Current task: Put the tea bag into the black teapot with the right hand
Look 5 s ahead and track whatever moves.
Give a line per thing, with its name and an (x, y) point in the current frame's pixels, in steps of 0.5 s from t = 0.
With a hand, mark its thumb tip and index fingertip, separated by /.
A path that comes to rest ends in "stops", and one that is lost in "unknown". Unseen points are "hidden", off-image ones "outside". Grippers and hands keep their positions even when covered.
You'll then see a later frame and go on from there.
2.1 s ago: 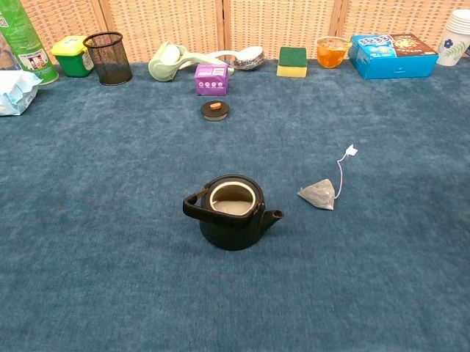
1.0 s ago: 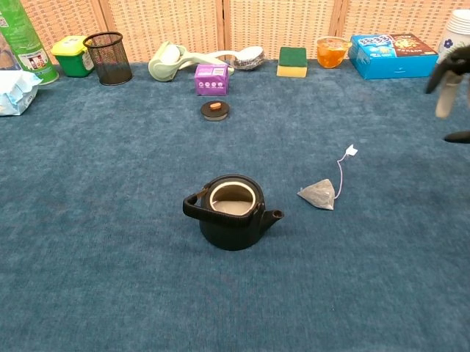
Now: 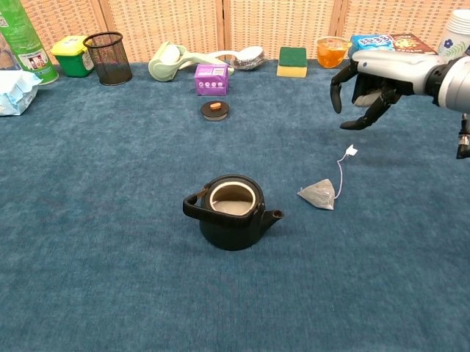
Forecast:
pyramid tea bag: (319, 194) (319, 194) (319, 194) (319, 194) (319, 194) (319, 194) (319, 194) (319, 194) (319, 194) (322, 189) (325, 179)
right robot hand: (342, 126)/(339, 111) (340, 136)/(337, 129) (342, 142)/(339, 138) (347, 146)/(344, 142) (351, 148)/(347, 145) (351, 149)/(349, 146) (351, 148)/(350, 145) (351, 145)/(351, 141) (350, 131)/(351, 127) (348, 107)/(349, 101) (344, 80)/(346, 74)

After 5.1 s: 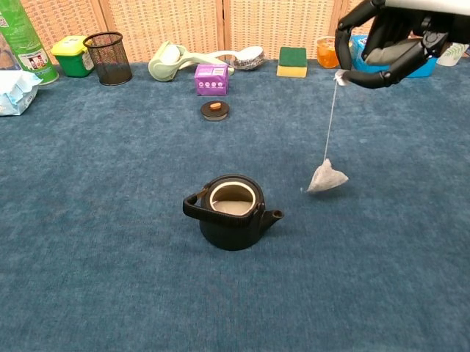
pyramid tea bag: (326, 177) (283, 172) (292, 165) (264, 172) (251, 183) (234, 198) (229, 198) (234, 199) stops
right robot hand: (344, 75)/(346, 68) (328, 39)/(330, 30) (313, 18)/(315, 9) (290, 28)/(292, 19) (261, 56)/(263, 47) (239, 87)/(242, 79) (239, 94)/(241, 87) (256, 111)/(258, 105) (287, 135)/(288, 128) (326, 149)/(316, 137) (353, 155)/(319, 133)

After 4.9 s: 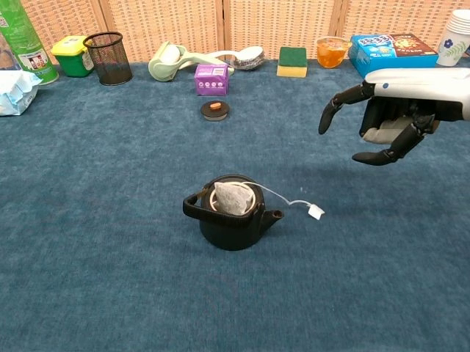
pyramid tea bag: (234, 199) (234, 199) (234, 199) (234, 199) (234, 199) (233, 200) (232, 202) (233, 202) (233, 203) (234, 208) (234, 211)
right robot hand: (353, 157)/(322, 133) (352, 148)/(308, 136) (330, 157)/(281, 174) (309, 166)/(253, 169) (294, 181)/(242, 184) (287, 190)/(237, 193) (286, 197)/(238, 199) (285, 190)/(234, 194) (287, 201)/(239, 205) (291, 197)/(241, 200) (307, 152)/(253, 152)

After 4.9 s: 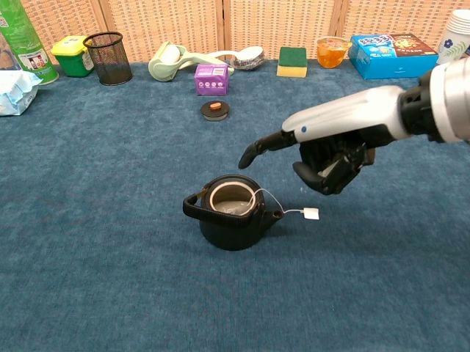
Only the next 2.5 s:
right robot hand: (295, 166)/(241, 167) (358, 99)/(303, 92) (435, 71)/(389, 45) outside outside outside

